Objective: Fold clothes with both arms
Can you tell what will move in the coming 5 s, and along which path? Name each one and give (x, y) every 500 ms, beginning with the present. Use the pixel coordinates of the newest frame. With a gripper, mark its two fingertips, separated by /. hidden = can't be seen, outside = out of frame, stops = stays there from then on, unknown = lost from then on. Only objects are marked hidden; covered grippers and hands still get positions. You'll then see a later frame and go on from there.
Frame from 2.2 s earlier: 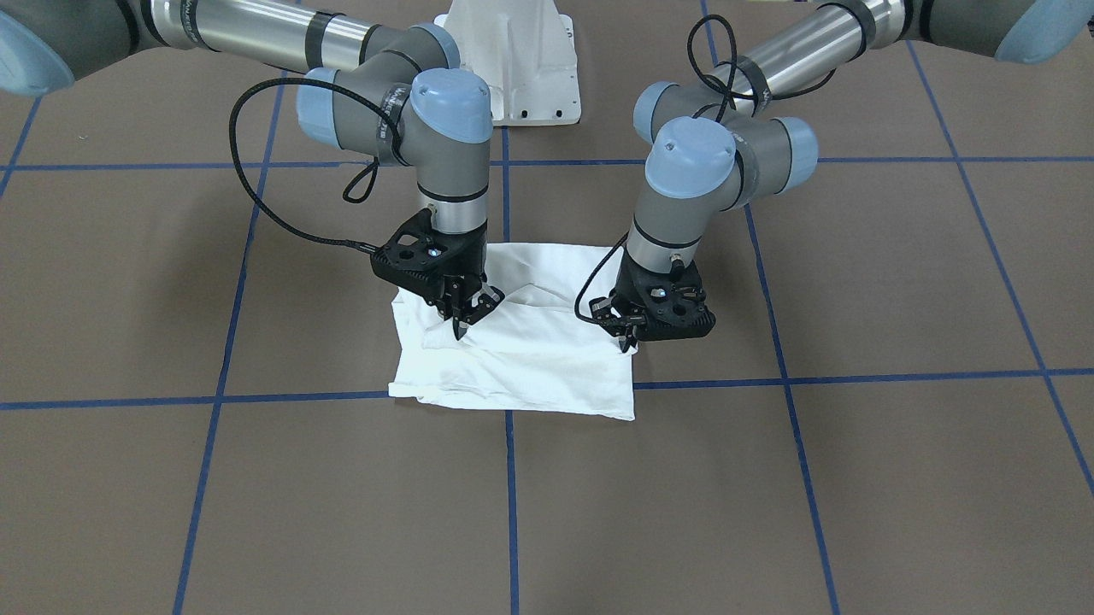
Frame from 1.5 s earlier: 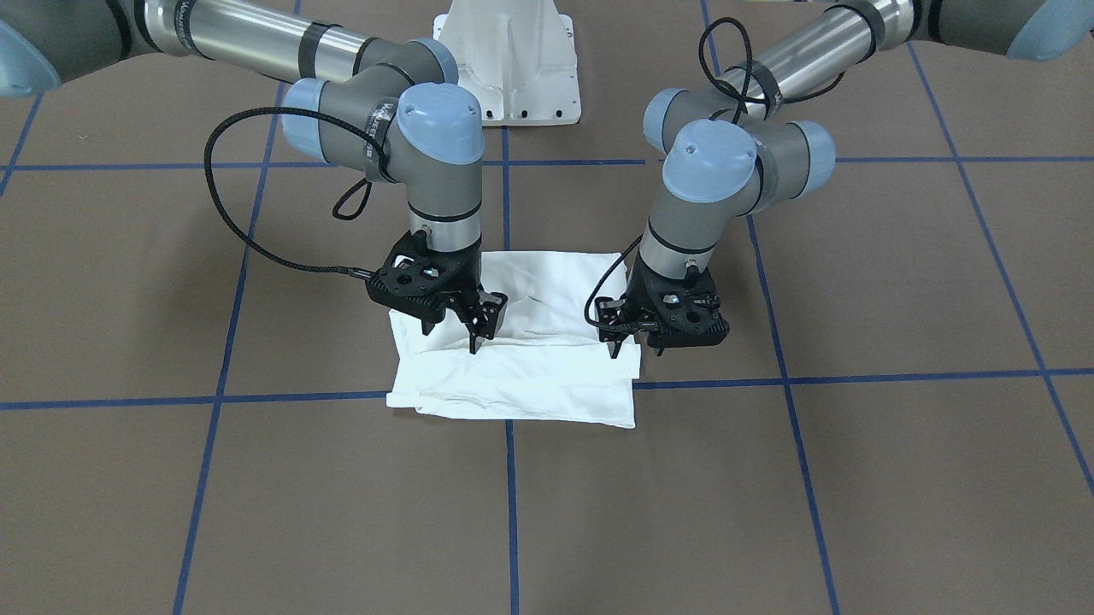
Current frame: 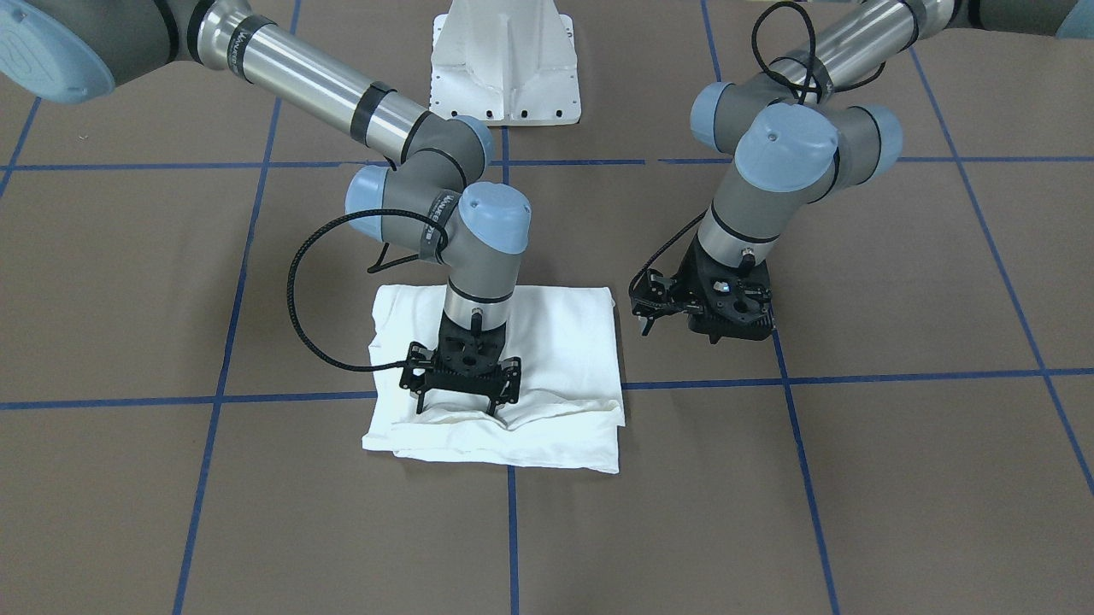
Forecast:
white folded garment: (496, 376) (491, 385) (491, 386) (491, 386) (491, 387) (491, 388) (491, 388) (491, 388) (484, 394) (477, 401) (472, 407)
robot's left gripper: (708, 340)/(645, 332) (710, 337)/(647, 329) (684, 346)/(623, 344) (643, 375)/(582, 378) (644, 416)/(584, 427) (705, 501)/(646, 526) (721, 482)/(658, 494) (736, 452)/(675, 459) stops
robot's right gripper: (488, 415)/(425, 407) (487, 462)/(416, 456) (473, 472)/(397, 471) (442, 461)/(365, 463) (432, 460)/(356, 462) (425, 456)/(350, 458) (454, 436)/(384, 434) (480, 432)/(413, 427) (466, 431)/(422, 428) (421, 454)/(418, 453) (394, 475)/(394, 475)

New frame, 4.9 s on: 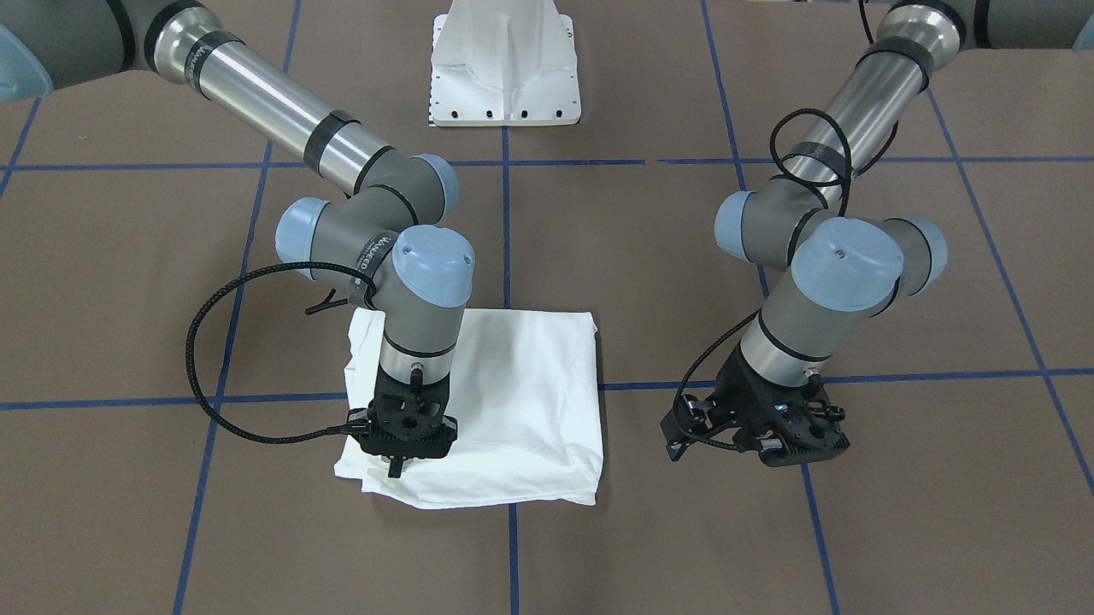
robot's left gripper: (734, 447)/(673, 454) (735, 435)/(674, 440) (783, 378)/(713, 371) (987, 319)/(900, 299) outside outside outside stops
robot's right gripper: (396, 472)/(396, 472) (419, 473)/(381, 472) (377, 454)/(295, 459) (128, 393)/(28, 412) outside outside outside outside outside stops

